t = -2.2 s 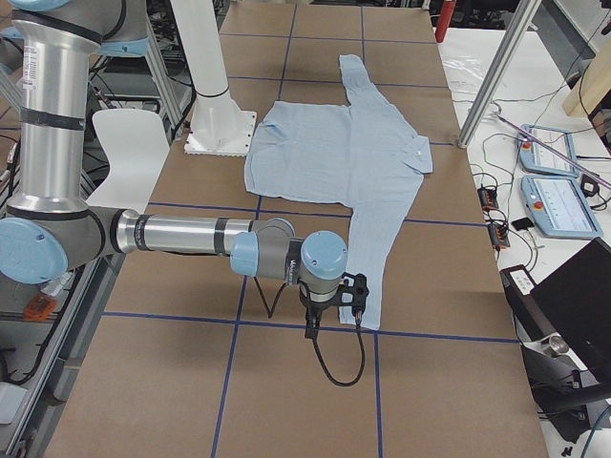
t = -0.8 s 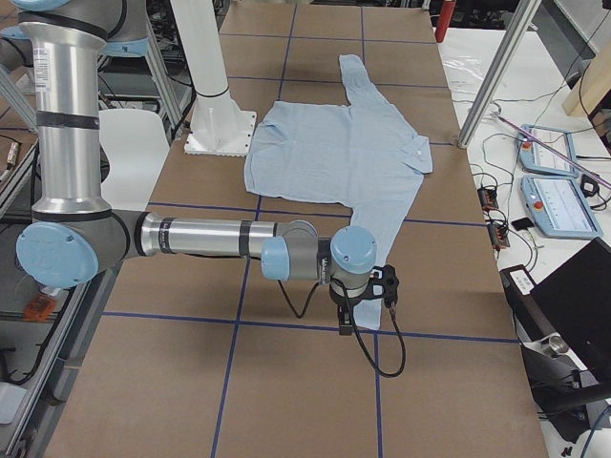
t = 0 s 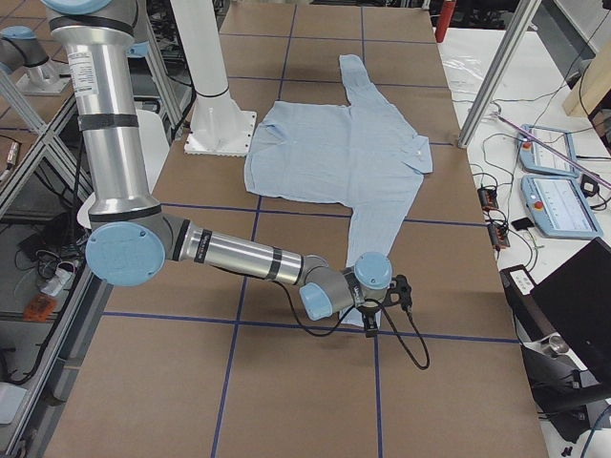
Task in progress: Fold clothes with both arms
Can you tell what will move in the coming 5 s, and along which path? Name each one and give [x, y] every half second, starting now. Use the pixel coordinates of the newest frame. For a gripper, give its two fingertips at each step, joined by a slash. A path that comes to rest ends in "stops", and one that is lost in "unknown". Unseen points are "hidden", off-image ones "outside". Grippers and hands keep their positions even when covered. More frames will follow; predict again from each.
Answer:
light blue shirt: [344, 170] [344, 170] [344, 170] [344, 169] [344, 169] [344, 168] [343, 162] [343, 155] [341, 153] stops
robot's right gripper: [363, 300]/[368, 330] [360, 304]/[364, 333] [357, 310]/[360, 333] [360, 311]/[362, 326] [361, 314]/[362, 320] [371, 302]/[371, 302] [386, 243]/[386, 243] [390, 160]/[390, 160] [385, 110]/[385, 111] [378, 102]/[378, 102] [377, 106]/[377, 107]

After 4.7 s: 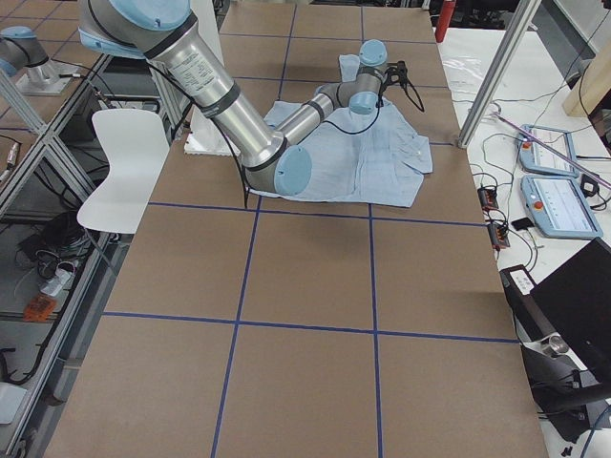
robot's left gripper: outside/[360, 5] outside/[360, 5] outside/[363, 6] [360, 15]/[358, 22] [353, 38]/[353, 45] [353, 51]/[351, 58] [352, 53]/[350, 60] [351, 54]/[351, 60] stops
robot's right gripper: [378, 104]/[378, 104] [373, 102]/[375, 107] [368, 92]/[371, 109] [367, 106]/[371, 122] [369, 132]/[375, 150] [370, 149]/[377, 168] [370, 151]/[377, 169] stops

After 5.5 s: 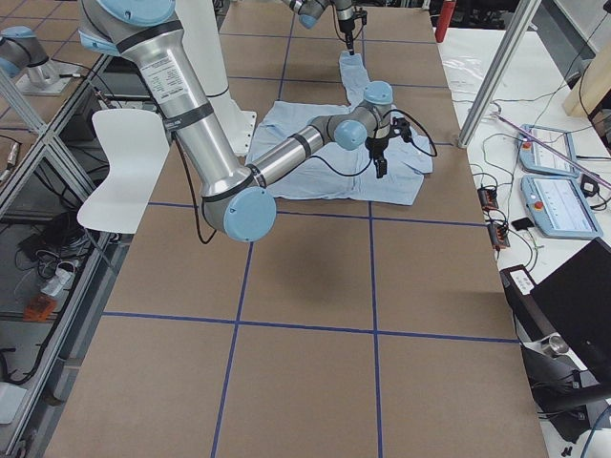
robot's left gripper: [352, 57]/[352, 57] [362, 58]/[362, 58] [366, 64]/[366, 64] [370, 59]/[370, 59] [373, 77]/[373, 77] [364, 109]/[364, 109] [369, 137]/[369, 137] [367, 146]/[368, 146] [360, 142]/[367, 142] [349, 124]/[355, 126] [336, 93]/[338, 98]
robot's right gripper: [372, 159]/[379, 178] [372, 184]/[380, 204] [363, 222]/[370, 244] [358, 237]/[365, 261] [358, 237]/[364, 261] [358, 234]/[364, 259] [356, 229]/[361, 254] [356, 218]/[360, 243] [358, 208]/[361, 233] [342, 181]/[344, 204] [305, 172]/[302, 192]

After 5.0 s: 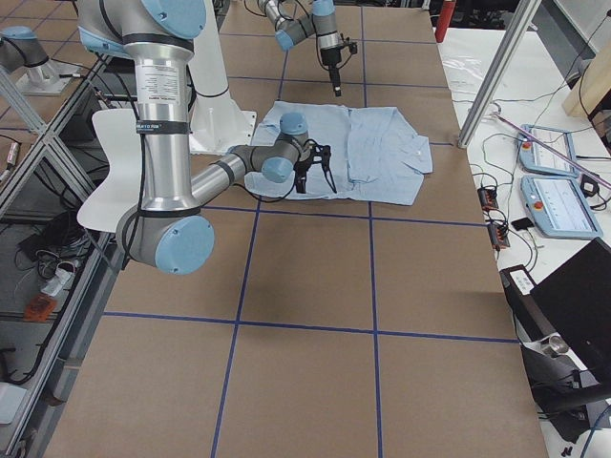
robot's left gripper: [336, 94]/[338, 98] [331, 80]/[332, 85] [330, 80]/[331, 86] [330, 81]/[331, 86] [330, 83]/[331, 88] [330, 83]/[330, 88] [310, 89]/[312, 97] [290, 95]/[292, 105] [284, 100]/[286, 108] [284, 102]/[285, 109] [280, 104]/[281, 110]
robot's right gripper: [306, 172]/[303, 192] [276, 180]/[272, 199] [263, 178]/[259, 196] [261, 183]/[258, 196] [259, 191]/[258, 195] [258, 190]/[258, 190] [260, 184]/[260, 184] [262, 180]/[262, 180] stops

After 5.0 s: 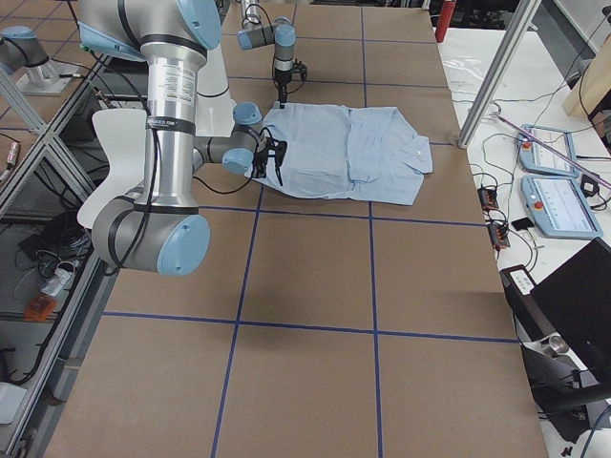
light blue shirt: [340, 154] [341, 154] [342, 153] [344, 152] [347, 152] [351, 151] [356, 151] [364, 151] [370, 151] [376, 151] [380, 151]
robot's left gripper: [280, 104]/[281, 110] [280, 105]/[281, 109] [280, 103]/[280, 103] [281, 98]/[281, 98] [286, 95]/[286, 95] [293, 91]/[293, 91] [300, 81]/[300, 81] [328, 71]/[328, 71] [360, 81]/[360, 81] [385, 89]/[385, 89] [393, 95]/[393, 95]
robot's right gripper: [264, 177]/[264, 177] [265, 178]/[265, 178] [269, 178]/[269, 178] [273, 176]/[273, 176] [281, 170]/[281, 170] [287, 167]/[287, 167] [303, 160]/[303, 161] [341, 155]/[341, 155] [371, 164]/[371, 164] [387, 171]/[387, 171] [402, 175]/[402, 175]

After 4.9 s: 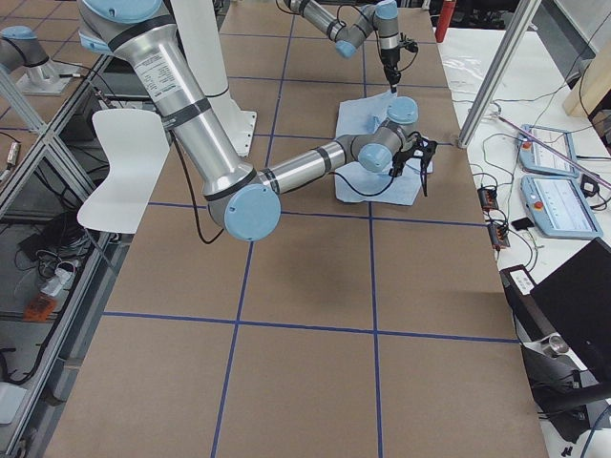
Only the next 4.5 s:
light blue shirt: [380, 151] [380, 152] [380, 154] [380, 155] [380, 156] [380, 156] [367, 164] [348, 176] [316, 183] [284, 191]
robot's left gripper: [393, 94]/[393, 94] [393, 96]/[394, 97] [390, 90]/[397, 95] [389, 85]/[396, 91] [388, 85]/[396, 91] [387, 85]/[395, 91] [387, 85]/[395, 91] [381, 81]/[389, 86] [375, 85]/[383, 89] [367, 91]/[374, 95]
robot's right gripper: [398, 174]/[398, 174] [406, 176]/[405, 177] [402, 171]/[396, 188] [367, 179]/[361, 200] [351, 186]/[345, 206] [347, 193]/[345, 200] [338, 191]/[338, 191] [294, 195]/[294, 195] [231, 193]/[231, 193] [211, 183]/[211, 187]

